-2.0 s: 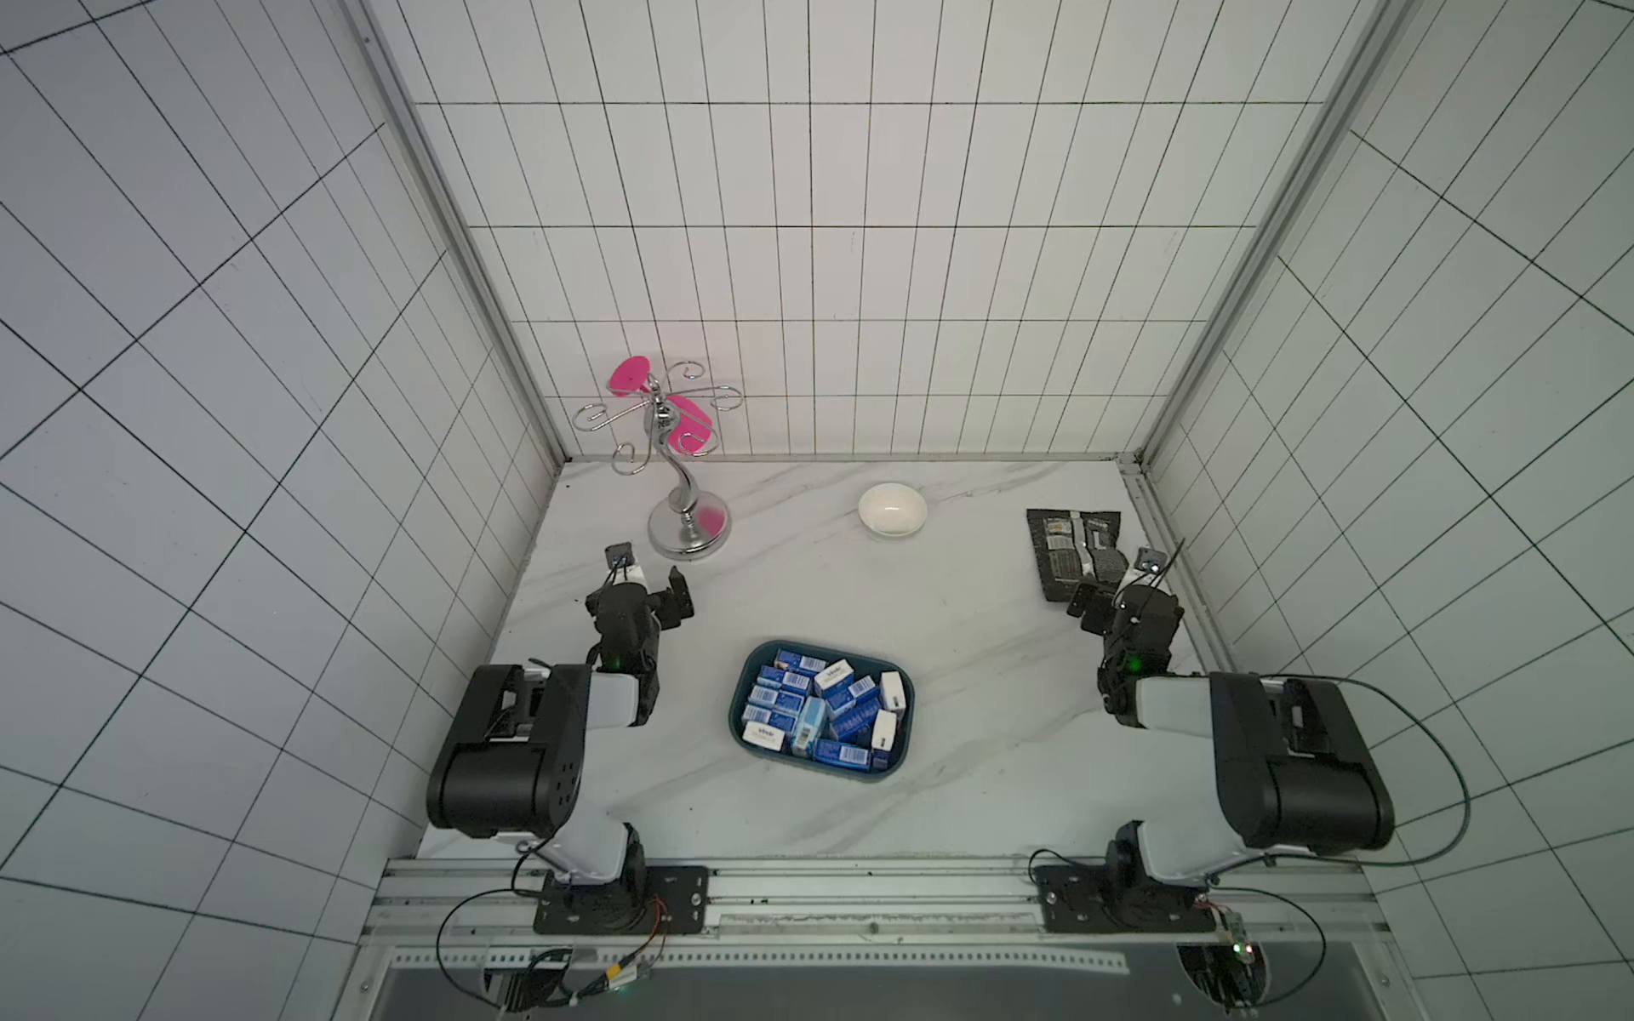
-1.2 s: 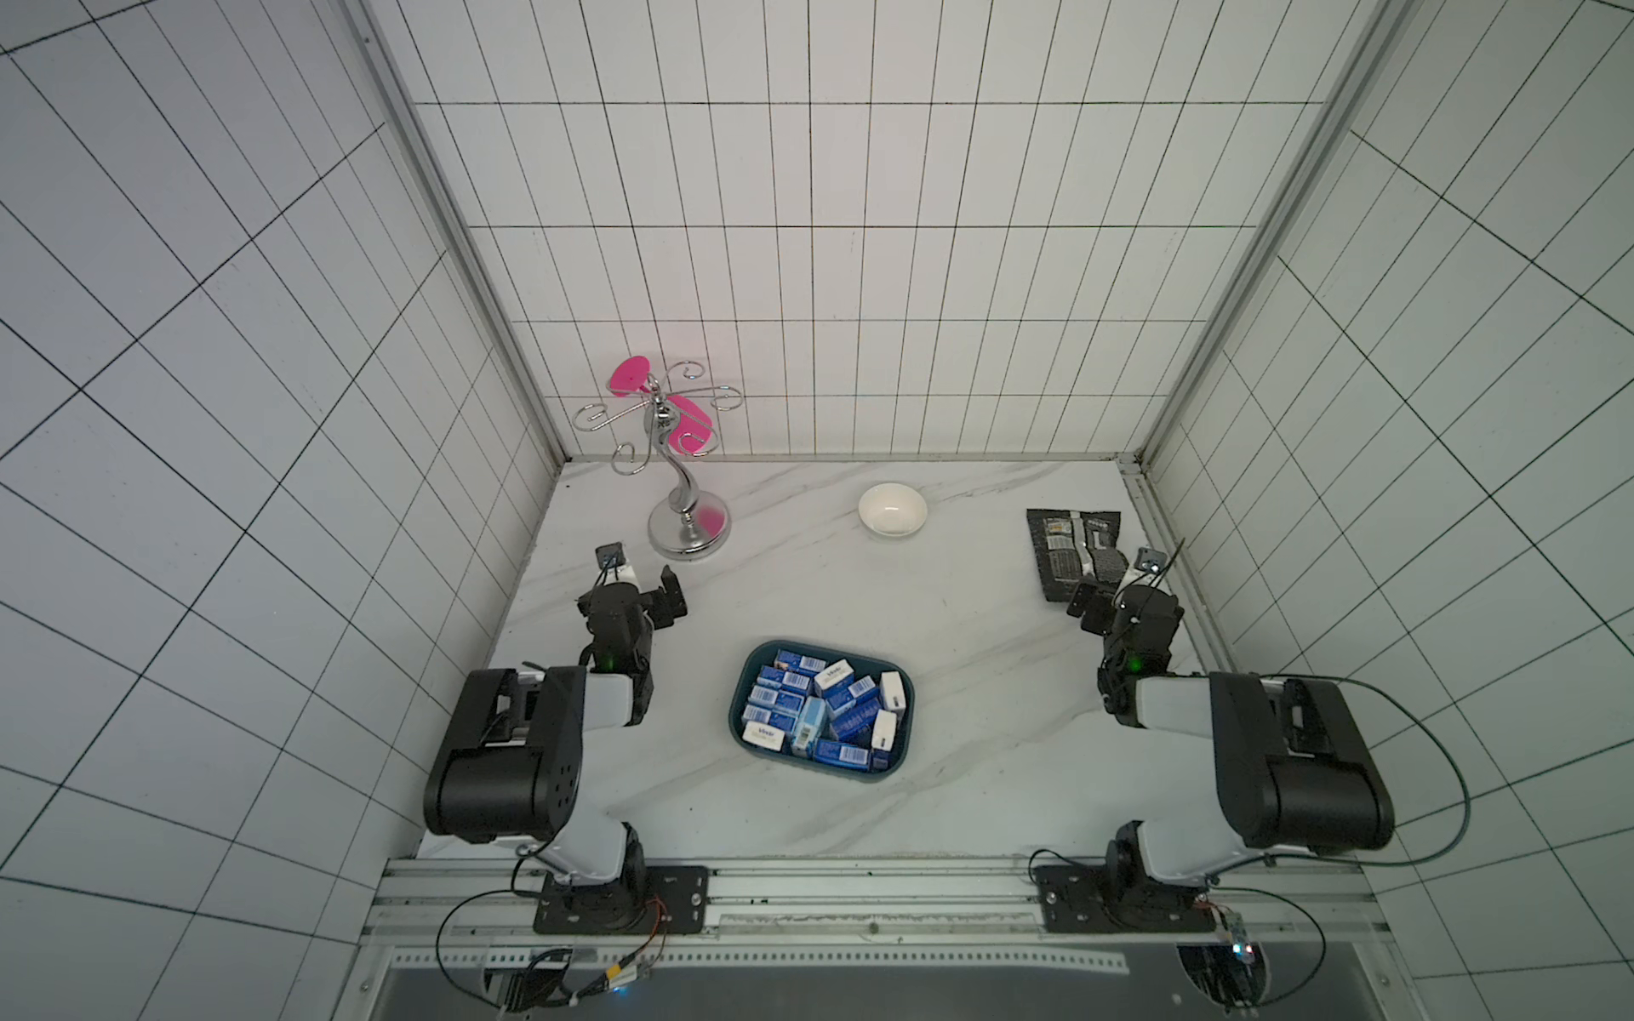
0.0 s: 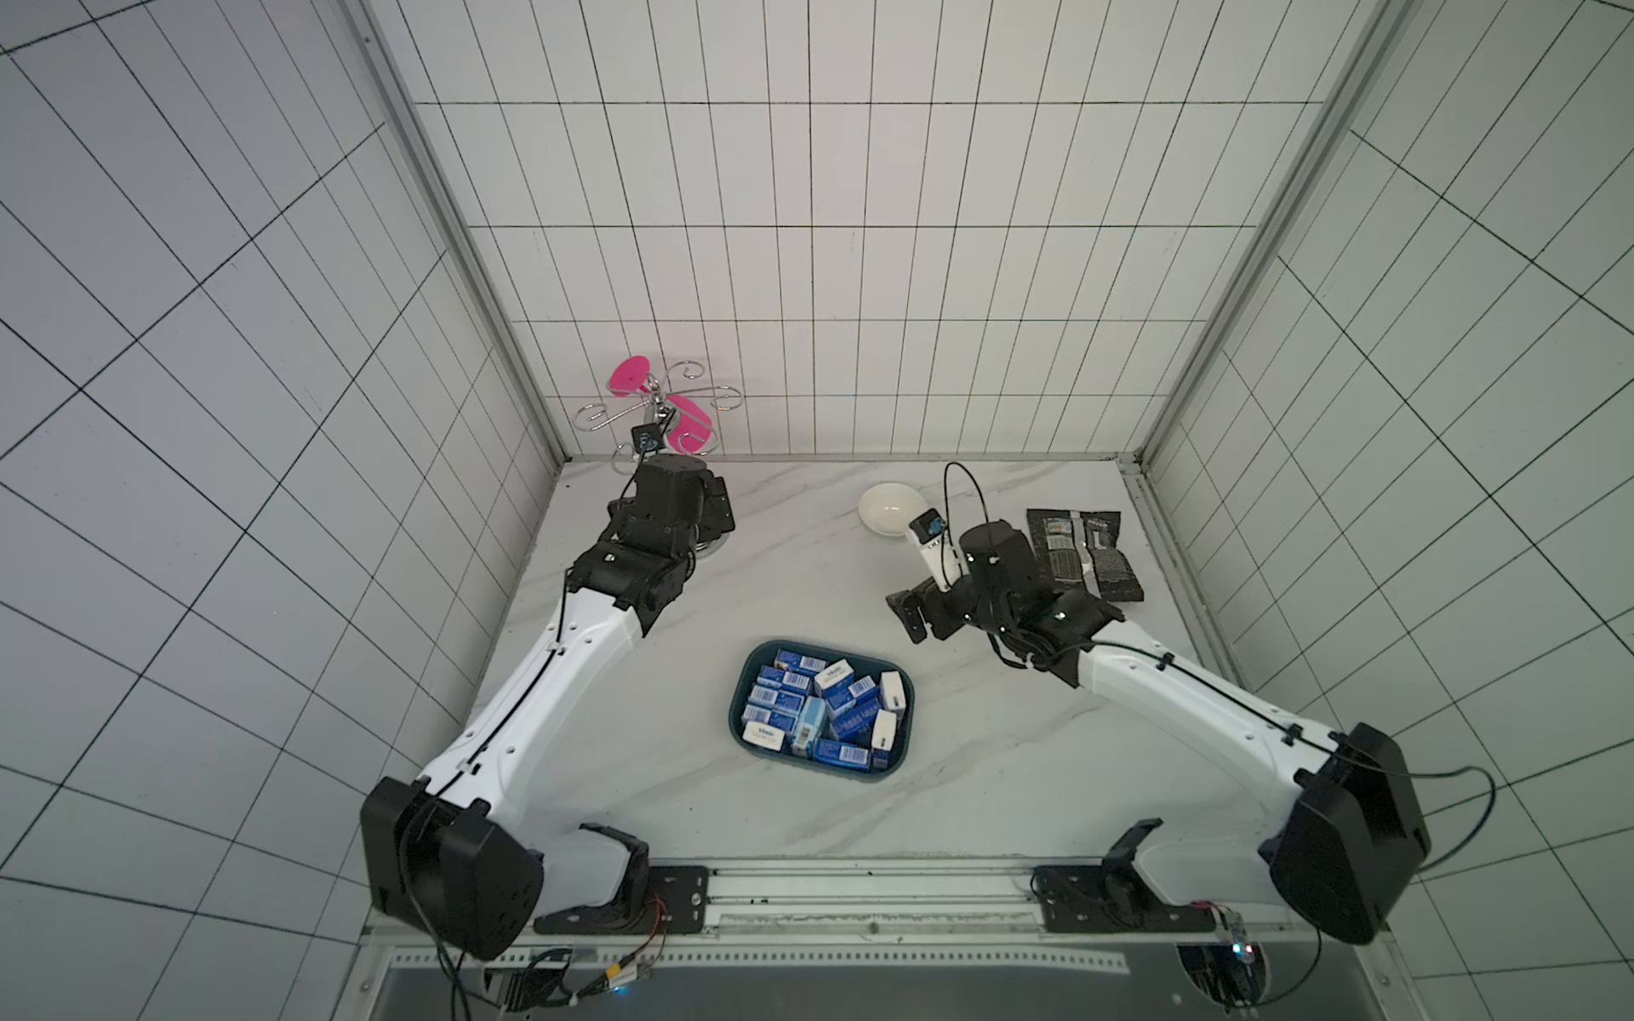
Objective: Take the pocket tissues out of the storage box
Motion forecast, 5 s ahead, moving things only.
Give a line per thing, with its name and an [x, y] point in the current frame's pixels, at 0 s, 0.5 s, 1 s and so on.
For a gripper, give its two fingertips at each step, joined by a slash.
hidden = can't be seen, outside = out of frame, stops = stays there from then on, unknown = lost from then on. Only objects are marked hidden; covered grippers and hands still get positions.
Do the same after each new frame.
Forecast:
pink and white tissue pack: [894, 689] [894, 689] [894, 689] [894, 689] [894, 689] [890, 691] [893, 670] [905, 612] [917, 591] stops
robot's left gripper: [642, 504]/[709, 488] [664, 530]/[732, 513] stops
robot's right gripper: [890, 598]/[941, 564] [867, 661]/[915, 630] [880, 680]/[920, 661] [875, 689]/[909, 673] [880, 692]/[899, 683] [883, 693]/[895, 687] [891, 656]/[901, 651] [912, 579]/[922, 578] [916, 582]/[924, 585] [919, 603]/[927, 606] [918, 619]/[934, 625]

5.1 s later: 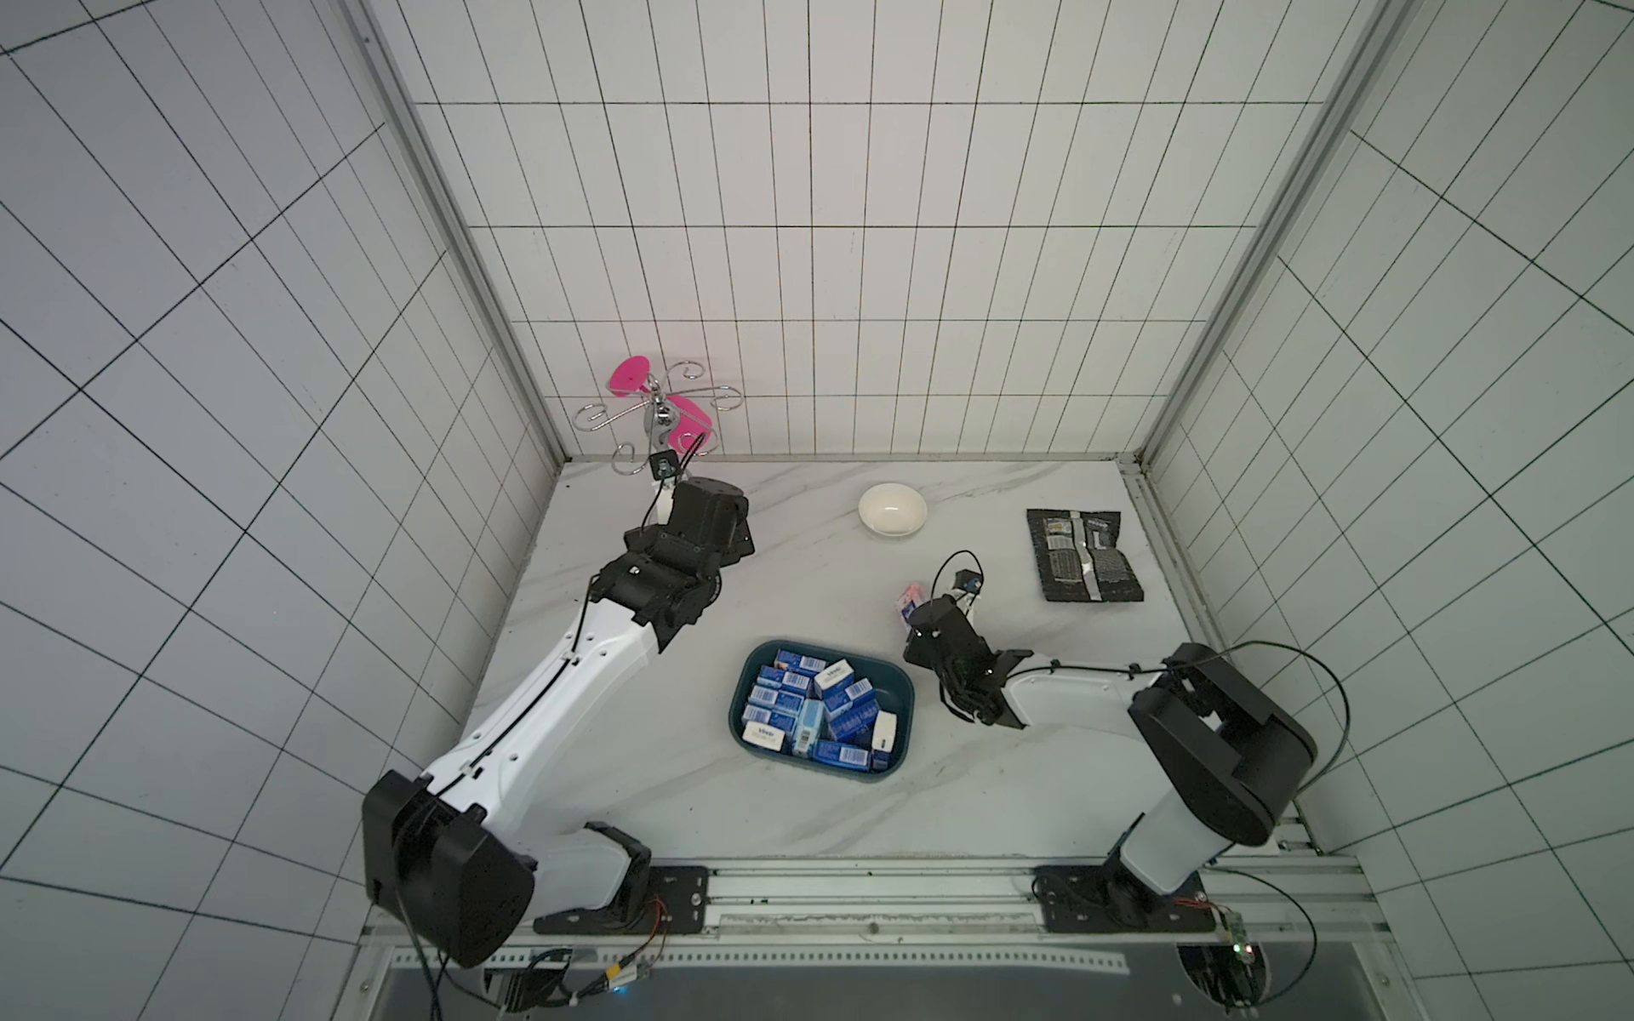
blue tissue pack: [883, 730] [883, 730] [883, 730] [883, 730] hidden hidden hidden hidden hidden [923, 657] [969, 586]
robot's right gripper: [916, 623]/[936, 629] [912, 633]/[956, 640] [932, 616]/[981, 610] [898, 626]/[943, 606] [871, 724]/[913, 702] [867, 741]/[905, 725] [864, 740]/[897, 727] [868, 742]/[892, 733] [885, 735]/[897, 730] [933, 639]/[945, 637] [981, 566]/[990, 569]

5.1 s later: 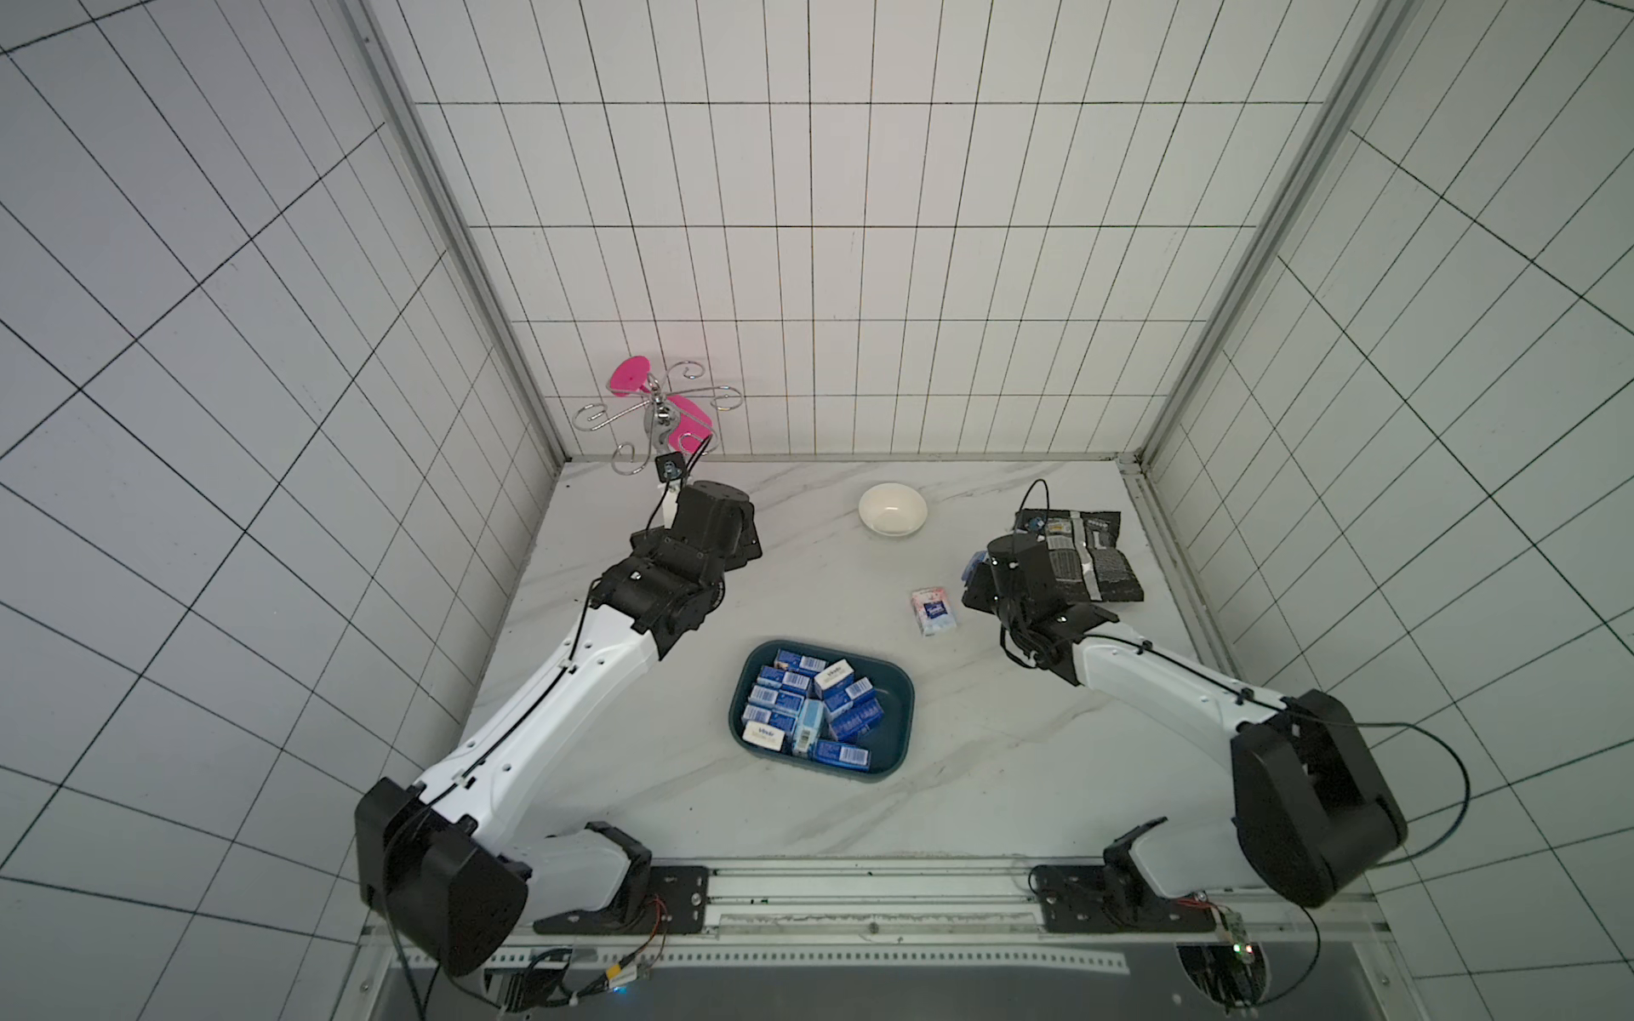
pink and white tissue pack: [932, 610] [932, 610] [932, 610] [932, 610] [932, 610] [932, 610] [932, 610] [928, 610] [915, 612] [903, 614] [899, 615]
blue tissue pack: [978, 572] [968, 577] [969, 587] [970, 598] [976, 602] [978, 602] [978, 602] [965, 606] [949, 609] [938, 610] [932, 610]
robot's right gripper: [980, 568]/[989, 571] [970, 569]/[978, 573] [966, 584]/[973, 587] [968, 615]/[988, 623] [982, 609]/[1011, 618] [1015, 592]/[1026, 595] [1001, 599]/[1007, 600] [988, 595]/[995, 596] [964, 603]/[972, 603] [949, 602]/[959, 602] [917, 595]/[948, 587]

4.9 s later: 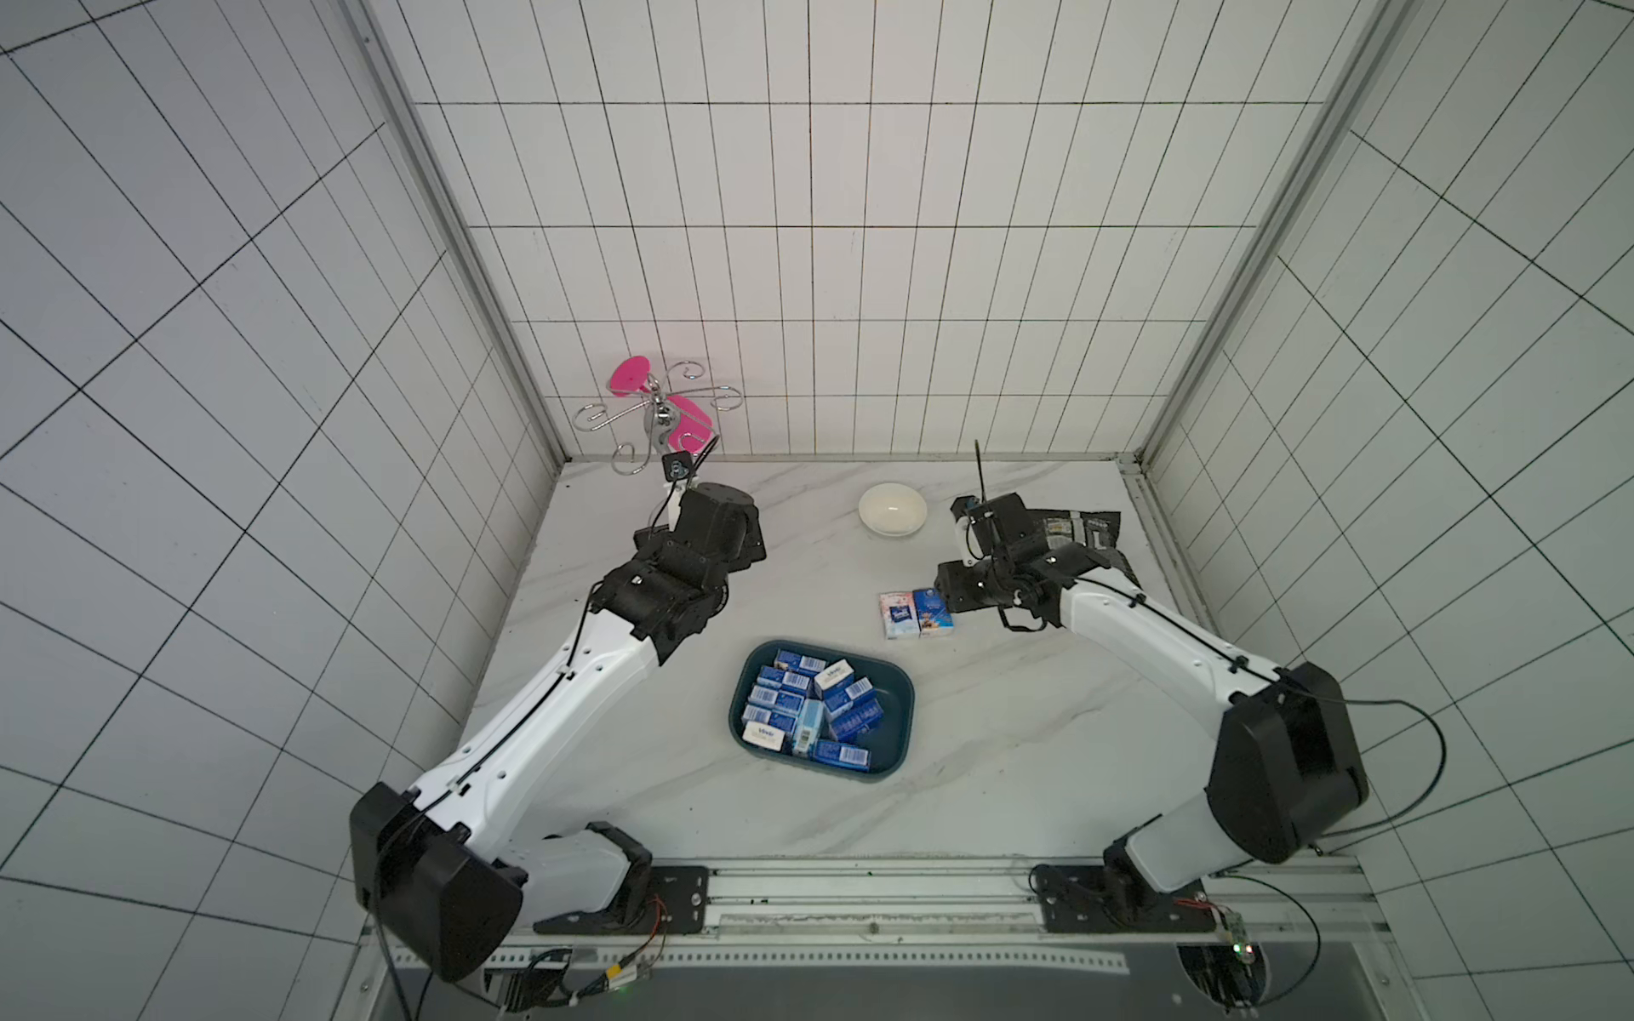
light blue tissue pack: [832, 676] [832, 676] hidden hidden hidden hidden [967, 666] [973, 703] [970, 712] stops
robot's right gripper: [934, 589]/[963, 583] [836, 673]/[876, 641] [815, 696]/[852, 661] [813, 691]/[847, 662] [821, 685]/[843, 666] [863, 634]/[888, 618] [963, 666]/[992, 657] [954, 700]/[987, 690] [949, 693]/[993, 680] [945, 713]/[990, 698] [949, 720]/[983, 708]

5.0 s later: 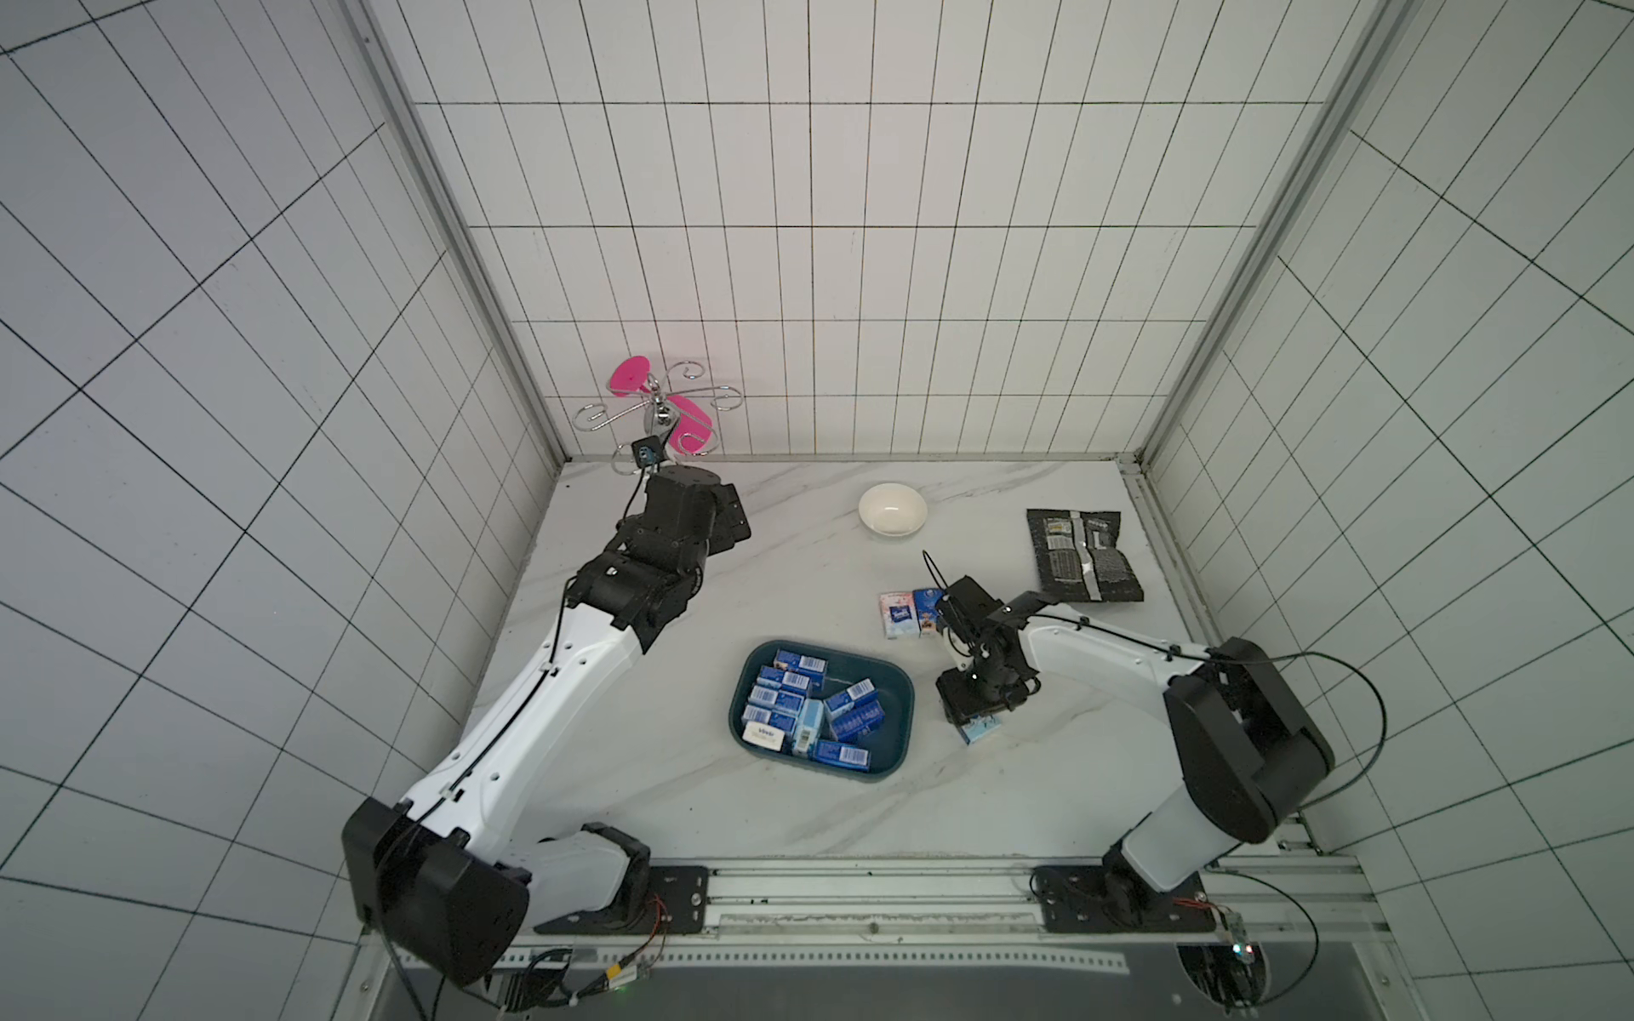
light blue tissue pack: [973, 720] [978, 697] [974, 665] [971, 633] [968, 607] stops
robot's right gripper: [948, 719]/[983, 707] [958, 694]/[990, 686] [968, 611]/[999, 609] [950, 607]/[981, 606] [947, 599]/[984, 599] [969, 599]/[995, 601] [985, 592]/[995, 593] [994, 599]/[994, 599] [987, 604]/[988, 604] [976, 608]/[979, 608] [976, 606]/[995, 606]

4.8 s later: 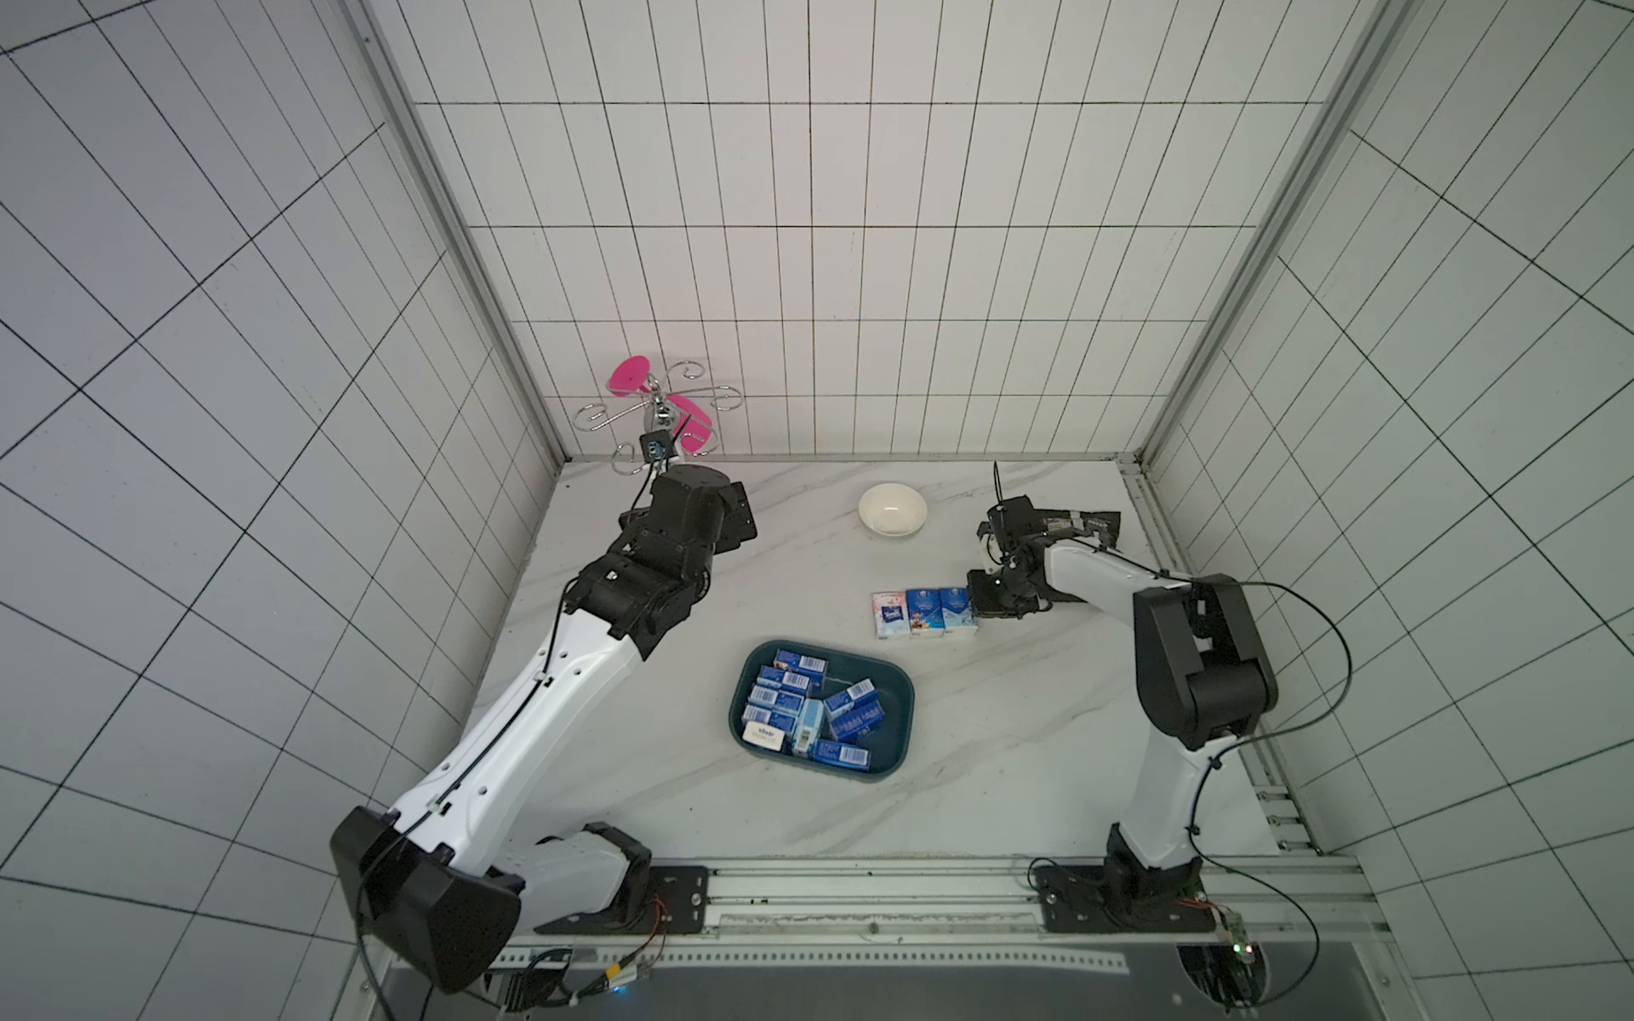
dark tissue pack with white side: [763, 735] [763, 735] [763, 735] [763, 735] [763, 735] [762, 737] [761, 738] hidden hidden [1030, 645] [1034, 643]
robot's left gripper: [660, 511]/[731, 492] [656, 511]/[727, 491] [624, 514]/[694, 488] [600, 516]/[669, 487] [603, 516]/[672, 487] [604, 516]/[673, 487] [605, 515]/[674, 487] [623, 515]/[692, 489] [646, 512]/[714, 489] stops
robot's right gripper: [974, 609]/[981, 609] [941, 585]/[970, 578] [803, 734]/[821, 698] [774, 757]/[790, 717] [756, 754]/[771, 715] [757, 747]/[763, 731] [759, 726]/[765, 711] [920, 585]/[933, 579] [1030, 617]/[1042, 618] [1002, 635]/[1027, 634] [1048, 607]/[1079, 617]

